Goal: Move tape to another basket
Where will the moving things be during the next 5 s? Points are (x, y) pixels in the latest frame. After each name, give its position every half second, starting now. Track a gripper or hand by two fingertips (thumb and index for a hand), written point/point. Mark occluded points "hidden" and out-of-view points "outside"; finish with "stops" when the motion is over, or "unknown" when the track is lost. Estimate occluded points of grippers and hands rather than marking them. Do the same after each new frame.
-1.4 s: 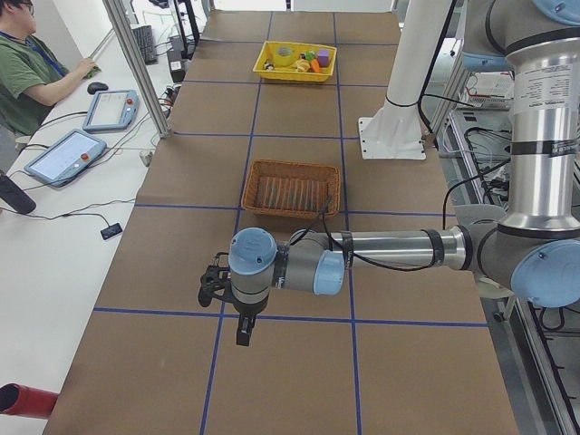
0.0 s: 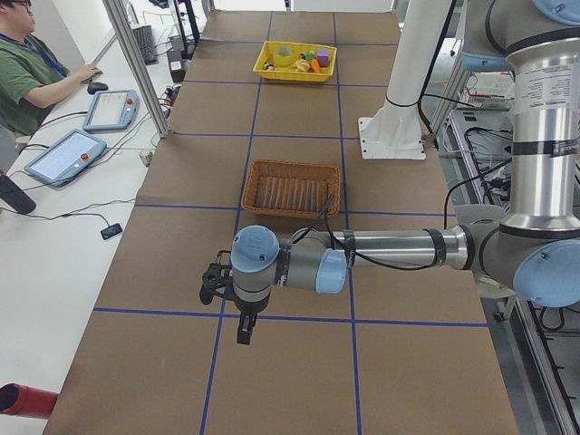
hand on the left: (95, 68)/(101, 71) (96, 68)/(104, 71) (97, 69)/(106, 72) (92, 60)/(101, 63) (78, 38)/(85, 37) (74, 40)/(79, 40) (75, 57)/(80, 59) (77, 73)/(81, 78) (77, 79)/(81, 84) stops
robot's left gripper: (246, 336)/(255, 303) (244, 330)/(253, 297) (242, 324)/(252, 291) (242, 324)/(252, 291) (243, 325)/(252, 292) (244, 327)/(254, 294) (245, 327)/(254, 294) (245, 327)/(254, 294) (245, 327)/(254, 294) (243, 325)/(253, 292) (230, 312)/(244, 281)
robot's right gripper: (287, 7)/outside (278, 7)/outside (269, 24)/(266, 16) (273, 36)/(267, 29) (279, 47)/(270, 39) (282, 50)/(272, 43) (283, 50)/(273, 43) (281, 50)/(275, 47) (278, 48)/(275, 47) (275, 42)/(273, 41) (268, 42)/(267, 41)

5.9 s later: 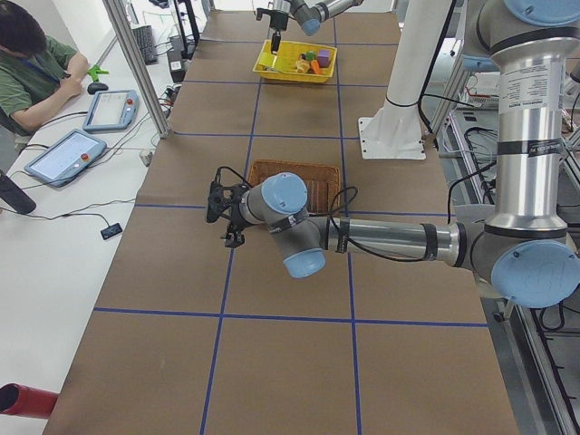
yellow tape roll: (269, 61) (275, 56) (281, 52) (288, 48) (299, 42) (308, 40) (313, 42) (315, 43) (316, 43) (316, 44) (313, 47)
robot's left gripper: (223, 237)/(227, 206) (226, 164)/(222, 134) (242, 108)/(234, 80) (273, 76)/(266, 49) (294, 58)/(286, 34) (298, 54)/(290, 31) (302, 53)/(295, 29) (307, 52)/(300, 31) (310, 49)/(305, 32) (311, 46)/(306, 31) (311, 42)/(309, 34)
robot's right gripper: (272, 60)/(271, 61) (276, 63)/(276, 64) (280, 57)/(281, 60) (288, 53)/(289, 56) (297, 48)/(298, 52) (307, 46)/(308, 50) (311, 48)/(312, 52) stops

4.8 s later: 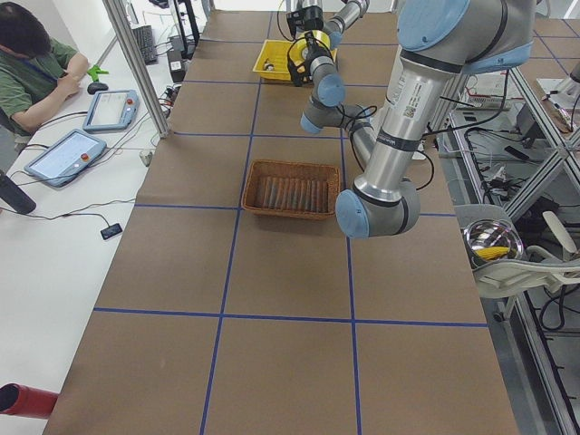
yellow tape roll: (316, 44) (309, 51) (302, 58) (295, 67) (293, 92) (292, 118) (290, 142) (289, 158) (289, 175) (288, 187) (288, 187)
hand on the right: (70, 75)/(75, 82) (70, 75)/(75, 82) (70, 75)/(75, 82) (70, 75)/(75, 82) (70, 75)/(75, 82) (70, 75)/(75, 82) (70, 75)/(75, 82) (70, 75)/(75, 82) (70, 75)/(75, 82) (69, 78)/(73, 85) (64, 87)/(65, 96)
robot's left gripper: (311, 43)/(308, 34) (312, 40)/(310, 34) (312, 42)/(311, 36) (298, 65)/(296, 59) (278, 86)/(278, 80) (282, 109)/(282, 103) (290, 138)/(291, 134) (293, 163)/(293, 159) (288, 174)/(288, 171) (271, 182)/(274, 169) (244, 196)/(251, 180)
robot's right gripper: (313, 49)/(314, 55) (312, 42)/(316, 58) (306, 42)/(308, 57) (277, 36)/(273, 47) (248, 29)/(242, 31) (234, 14)/(231, 11) (246, 7)/outside (262, 5)/outside (267, 4)/outside (270, 5)/outside (275, 6)/outside

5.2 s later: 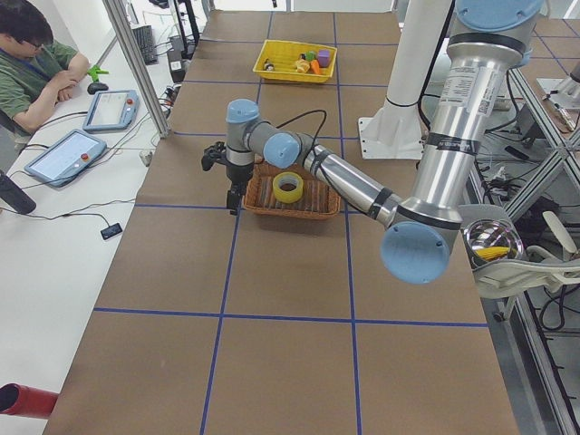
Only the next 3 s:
robot's left gripper: (234, 214)/(242, 196) (226, 269)/(237, 243) (256, 321)/(262, 289) (266, 330)/(270, 297) stops

